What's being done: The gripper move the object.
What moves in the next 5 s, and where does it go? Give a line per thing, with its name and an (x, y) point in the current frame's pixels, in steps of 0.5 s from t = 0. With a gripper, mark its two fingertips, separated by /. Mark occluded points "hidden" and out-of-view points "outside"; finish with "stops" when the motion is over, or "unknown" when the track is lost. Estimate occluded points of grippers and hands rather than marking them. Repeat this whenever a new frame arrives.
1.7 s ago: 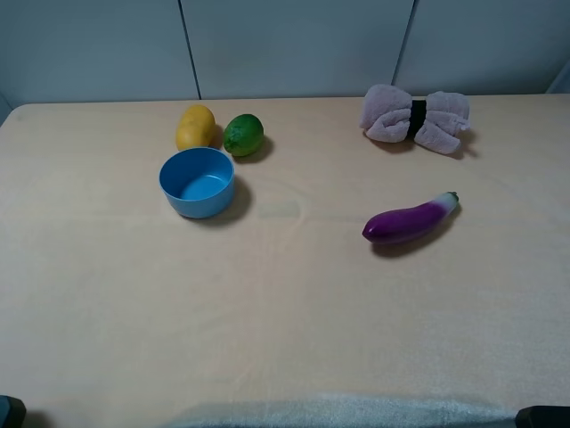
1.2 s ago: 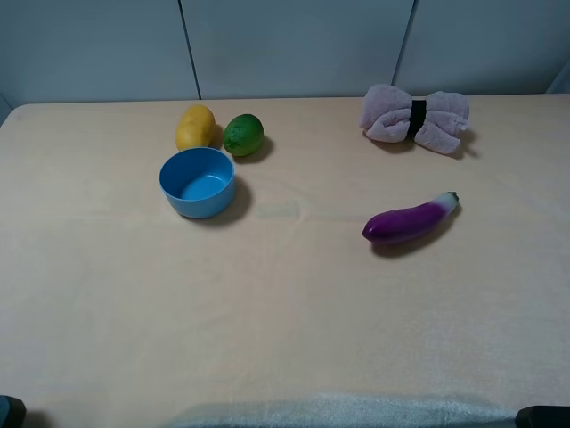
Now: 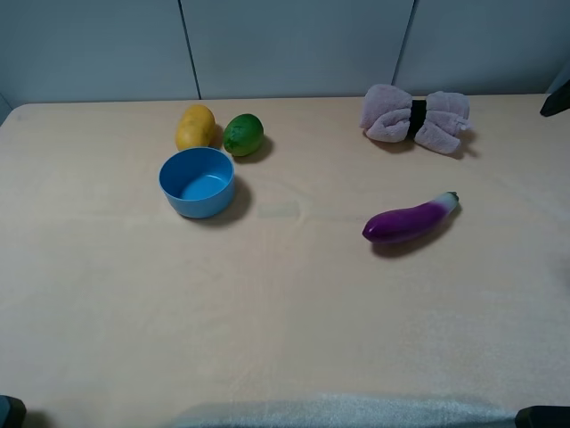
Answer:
black robot gripper: (541, 113)/(568, 158) (458, 156)/(512, 193) (402, 181)/(470, 214) (393, 185)/(456, 218) (390, 197)/(450, 228) (386, 209)/(444, 238) (384, 213)/(441, 241) (384, 212)/(441, 239) (384, 211)/(440, 237) (384, 213)/(439, 238) (386, 217)/(438, 241)

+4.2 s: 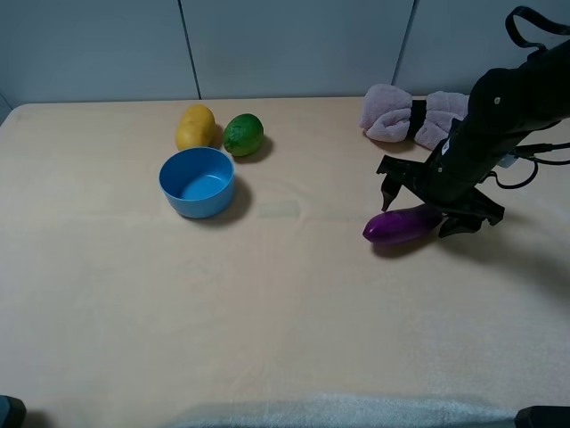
purple eggplant: (412, 221) (413, 222) (413, 224) (414, 228) (415, 226) (419, 195) (423, 131) (393, 58) (332, 54) (313, 88) (309, 115)
black robot gripper: (384, 210)/(440, 236) (385, 215)/(439, 240) (388, 219)/(436, 241) (393, 222)/(430, 240) (398, 220)/(427, 234) (401, 188)/(433, 202) (402, 124)/(440, 137) (367, 58)/(410, 66) (309, 58)/(350, 55) (293, 95)/(328, 85) (291, 123)/(323, 110)

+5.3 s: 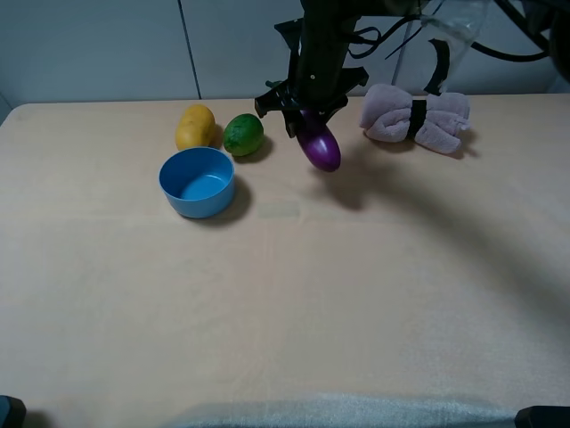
purple eggplant: (307, 129) (305, 143) (303, 155) (303, 155) (304, 159) stops
black robot gripper: (291, 137)/(321, 124) (289, 151)/(318, 137) (288, 163)/(317, 149) (288, 164)/(316, 149) (288, 168)/(316, 153) (283, 171)/(320, 153) (277, 168)/(324, 148) (280, 136)/(333, 116) (302, 47)/(366, 33) outside outside

